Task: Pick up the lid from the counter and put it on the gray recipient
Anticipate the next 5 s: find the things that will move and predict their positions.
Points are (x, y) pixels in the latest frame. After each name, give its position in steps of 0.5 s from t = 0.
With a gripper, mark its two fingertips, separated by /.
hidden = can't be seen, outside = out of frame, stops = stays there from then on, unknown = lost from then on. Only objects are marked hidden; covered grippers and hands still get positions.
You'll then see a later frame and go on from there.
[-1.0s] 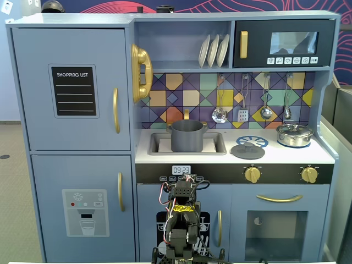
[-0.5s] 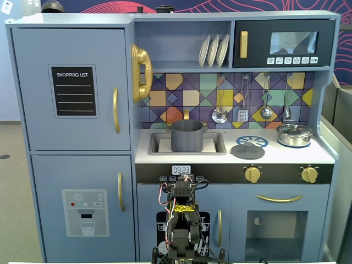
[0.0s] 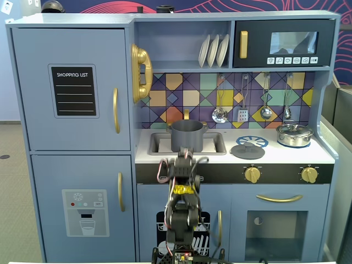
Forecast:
gray round lid: (247, 151) (247, 151) (247, 151) (247, 151) (247, 151) (246, 150) (240, 143) (234, 136) (215, 126) (192, 122) (187, 123)
black robot gripper: (183, 170)/(187, 170) (207, 149)/(216, 150) (224, 144)/(236, 144) (235, 147)/(247, 147) (243, 147)/(253, 150) (245, 146)/(254, 148) (239, 139)/(246, 140) (233, 131)/(239, 132) (215, 119)/(219, 120) (190, 117)/(195, 117) (184, 117)/(190, 117)

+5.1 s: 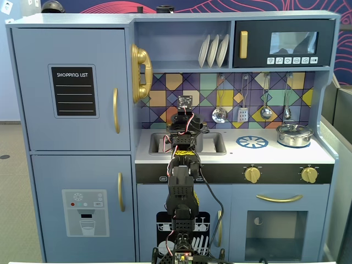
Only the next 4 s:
black robot gripper: (184, 117)/(190, 117) (185, 119)/(191, 119) (185, 120)/(193, 120) (183, 121)/(195, 121) (183, 133)/(194, 133) (183, 160)/(191, 160) (183, 189)/(188, 189) (183, 195)/(187, 195) (184, 195)/(187, 195)

